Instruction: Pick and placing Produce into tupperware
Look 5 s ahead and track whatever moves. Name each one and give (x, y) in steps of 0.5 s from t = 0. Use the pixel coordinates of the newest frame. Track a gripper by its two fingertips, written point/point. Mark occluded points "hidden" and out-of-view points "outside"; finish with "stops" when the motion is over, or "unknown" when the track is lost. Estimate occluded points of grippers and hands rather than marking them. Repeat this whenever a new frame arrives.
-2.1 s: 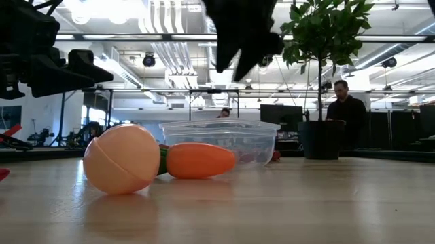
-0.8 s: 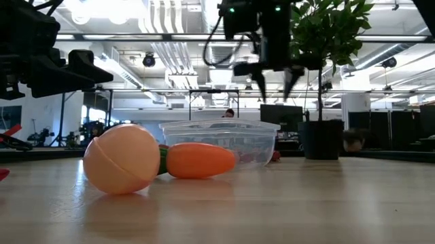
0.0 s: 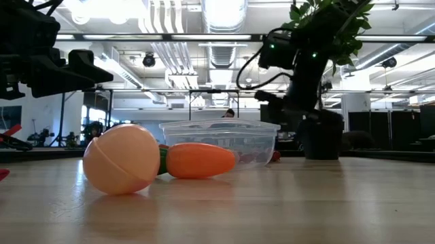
small round red fruit: (275, 156) (275, 156) (275, 156) (275, 156) (274, 156) (268, 156) (263, 157) (244, 158) (238, 158) (238, 158) (242, 158)
robot's right gripper: (273, 141)/(289, 148) (276, 149)/(293, 156) (259, 150)/(275, 156) (266, 155)/(278, 159) (264, 159)/(275, 163) (260, 148)/(266, 151) (221, 80)/(227, 84) (238, 99)/(262, 106) (267, 142)/(287, 144) (254, 157)/(273, 159) (257, 157)/(270, 158)

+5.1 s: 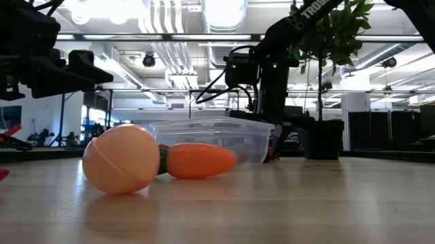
robot's right gripper: (257, 158)/(269, 159) (261, 159)/(269, 160) (248, 120)/(256, 122) (216, 100)/(234, 108) (231, 125)/(250, 130) (217, 139)/(236, 143) (226, 143)/(244, 146) (228, 152)/(246, 154) (230, 156)/(246, 158) (232, 156)/(243, 157) (204, 115)/(214, 118)

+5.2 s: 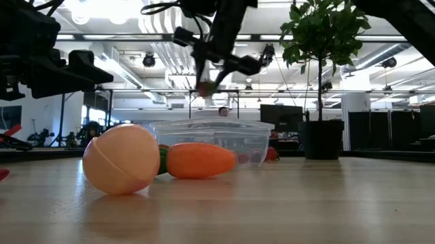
red strawberry: (207, 89) (211, 113) (215, 137) (217, 151) stops
robot's right gripper: (199, 91)/(210, 95) (208, 103)/(230, 107) (225, 122)/(244, 125) (226, 140)/(243, 140) (220, 127)/(231, 125) (236, 121)/(249, 114) (227, 110)/(242, 106) (245, 104)/(264, 104) (272, 123)/(288, 125) (270, 140)/(284, 142) (263, 151)/(276, 155)

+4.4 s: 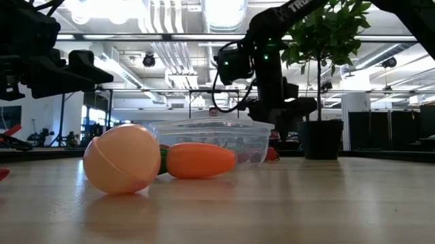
red strawberry: (271, 154) (266, 154) (262, 154) hidden hidden hidden (246, 116) (226, 110) (230, 156) stops
robot's right gripper: (269, 139)/(283, 142) (269, 147)/(282, 151) (260, 152)/(273, 156) (253, 152)/(268, 155) (254, 156)/(266, 158) (254, 155)/(266, 158) (241, 115)/(253, 119) (210, 94)/(229, 102) (236, 108)/(260, 116) (244, 142)/(264, 148) (250, 148)/(266, 153)

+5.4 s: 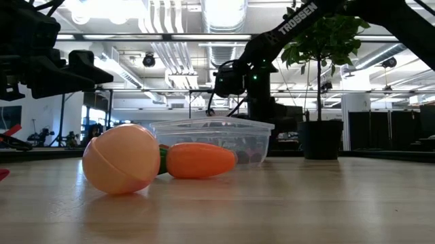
red strawberry: (247, 156) (247, 156) (247, 155) (241, 117) (240, 131) (238, 145) (228, 152) stops
robot's right gripper: (254, 152)/(266, 156) (253, 155)/(261, 158) (252, 153)/(259, 156) (236, 118)/(246, 121) (213, 103)/(228, 109) (220, 110)/(249, 118) (239, 132)/(260, 135) (240, 148)/(255, 148) (236, 154)/(247, 154) (239, 156)/(245, 155) (206, 92)/(214, 97)

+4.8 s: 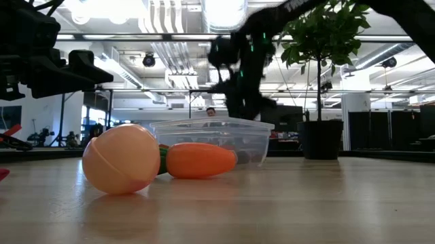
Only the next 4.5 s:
robot's right gripper: (233, 133)/(241, 135) (197, 94)/(212, 101) (220, 110)/(239, 112) (230, 142)/(241, 140) (230, 146)/(240, 145) (231, 148)/(242, 144) (230, 147)/(243, 144) (222, 137)/(239, 137) (223, 124)/(239, 127) (234, 143)/(248, 145)

